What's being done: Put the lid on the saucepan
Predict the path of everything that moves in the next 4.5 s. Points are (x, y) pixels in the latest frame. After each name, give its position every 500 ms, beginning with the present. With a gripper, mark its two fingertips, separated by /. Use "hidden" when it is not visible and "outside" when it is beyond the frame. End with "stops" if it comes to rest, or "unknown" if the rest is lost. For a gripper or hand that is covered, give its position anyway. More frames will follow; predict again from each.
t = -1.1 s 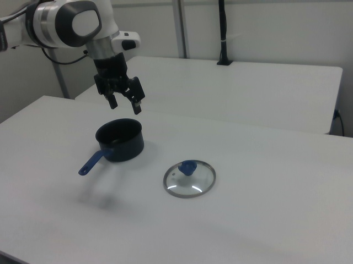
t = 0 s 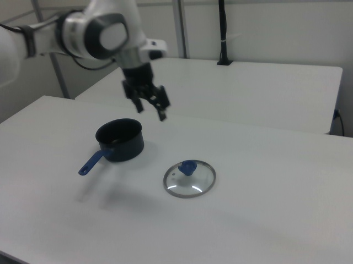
glass lid with blue knob: (189, 178) (189, 178) (189, 178) (186, 166) (179, 144) (164, 134) (144, 132) (124, 129) (119, 129) (119, 129)
gripper: (165, 120)/(144, 113) (191, 157)/(172, 148) (198, 174)/(180, 167) (197, 172)/(184, 167) (194, 147)/(181, 143) (150, 118)/(138, 116) (118, 121)/(108, 119) (121, 124)/(112, 122) (126, 124)/(115, 122) (124, 105)/(108, 101)

